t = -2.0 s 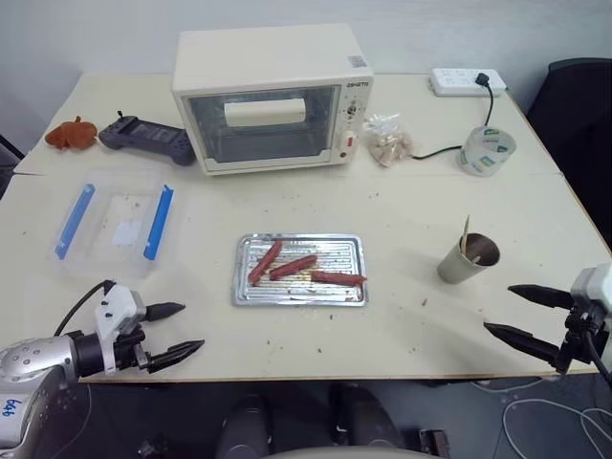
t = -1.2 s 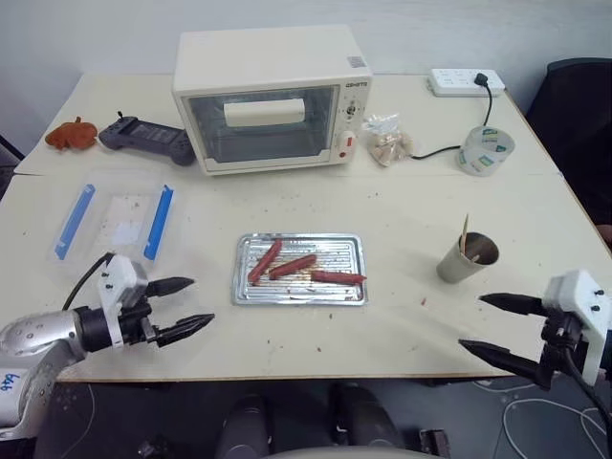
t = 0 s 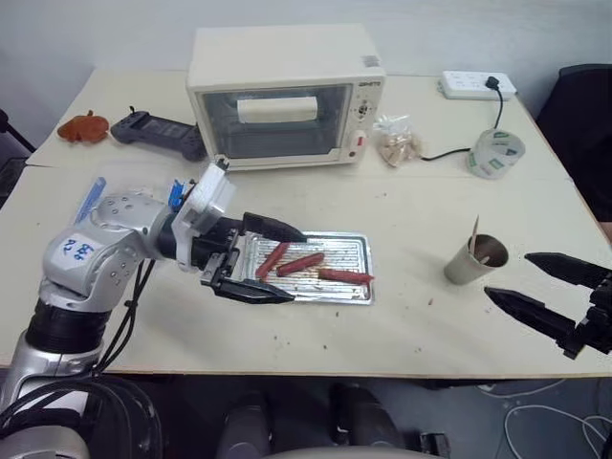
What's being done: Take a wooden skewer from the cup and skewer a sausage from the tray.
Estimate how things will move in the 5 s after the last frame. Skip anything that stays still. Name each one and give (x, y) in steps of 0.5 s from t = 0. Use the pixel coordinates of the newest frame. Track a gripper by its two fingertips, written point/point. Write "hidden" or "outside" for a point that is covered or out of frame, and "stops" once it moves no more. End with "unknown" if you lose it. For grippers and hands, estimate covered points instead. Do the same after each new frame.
wooden skewer: (474, 266) (476, 266) (476, 266) (476, 266) (483, 250) (491, 233) (481, 167) (391, 144) (372, 155) (375, 153) (367, 155)
metal cup: (476, 259) (477, 260) (477, 260) (477, 260) (471, 259) (465, 257) stops
left gripper: (308, 239)/(295, 298) (326, 233)/(313, 290) (329, 229)/(316, 287) (330, 227)/(318, 285) (337, 222)/(324, 282) (343, 218)/(331, 278) (353, 174)/(356, 232) (349, 142)/(364, 194) (361, 142)/(372, 182) (367, 137)/(374, 165) (362, 152)/(364, 160)
right gripper: (524, 256)/(484, 289) (513, 239)/(466, 256) (494, 253)/(464, 265) (481, 253)/(471, 258) (499, 232)/(492, 237) (517, 210)/(513, 216) (531, 123)/(526, 130) (443, 105)/(438, 111) (421, 115)/(417, 121) (425, 112)/(420, 118) (426, 116)/(419, 124)

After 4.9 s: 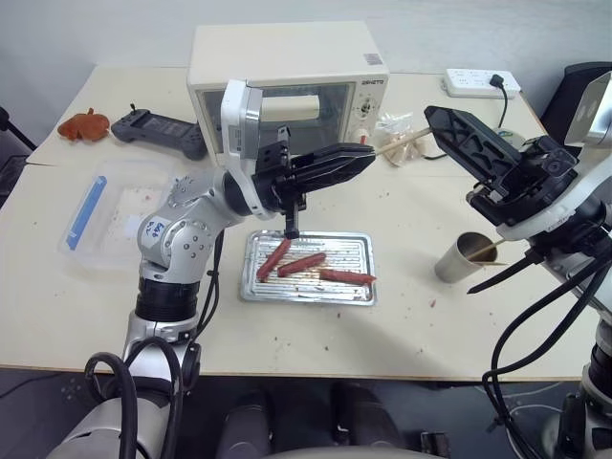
wooden skewer: (379, 151) (319, 170) (265, 207) (249, 226) (254, 222) (261, 219) (263, 218) (265, 216) (267, 214) (267, 244) (274, 268)
red sausage: (347, 277) (344, 277) (343, 277) (341, 277) (339, 279) (341, 284) (341, 285) (340, 284) (339, 284) (371, 276) (381, 279)
left gripper: (374, 148)/(376, 156) (314, 167)/(315, 176) (263, 203)/(264, 211) (248, 221)/(249, 228) (252, 218)/(253, 225) (257, 216)/(258, 222) (260, 214)/(260, 221) (262, 212)/(263, 219) (264, 210)/(265, 217) (260, 238)/(260, 246) (268, 261)/(266, 270)
right gripper: (429, 106)/(425, 112) (414, 153)/(399, 173) (368, 221)/(354, 256) (330, 259)/(324, 292) (323, 269)/(319, 286) (328, 265)/(326, 277) (332, 268)/(333, 281) (332, 272)/(330, 287) (333, 274)/(330, 286) (361, 267)/(358, 279) (369, 270)/(365, 284)

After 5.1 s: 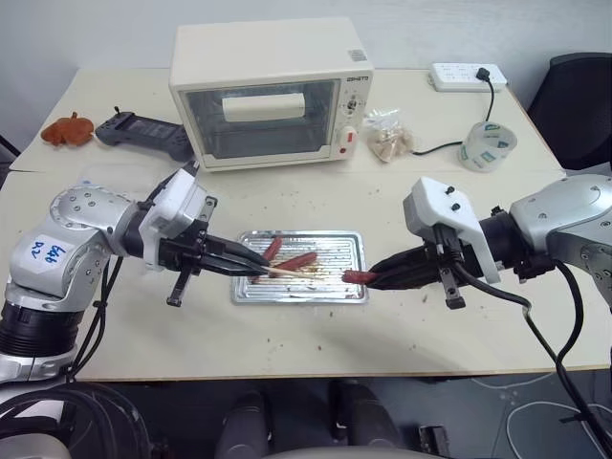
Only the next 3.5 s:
wooden skewer: (275, 271) (286, 265) (282, 263) (287, 261) (301, 259) (307, 254) (245, 243) (86, 219)
red sausage: (382, 280) (372, 283) (376, 281) (369, 275) (362, 267) (362, 258) (290, 234) (109, 189)
left gripper: (270, 264)/(268, 273) (281, 259)/(279, 267) (278, 256)/(276, 264) (282, 255)/(281, 263) (295, 252)/(293, 260) (301, 248)/(300, 257) (239, 239)/(240, 245) (79, 223)/(85, 227)
right gripper: (369, 271)/(365, 285) (359, 274)/(355, 289) (363, 270)/(360, 286) (356, 265)/(352, 280) (348, 257)/(344, 278) (345, 249)/(343, 280) (354, 215)/(348, 254) (365, 167)/(353, 209)

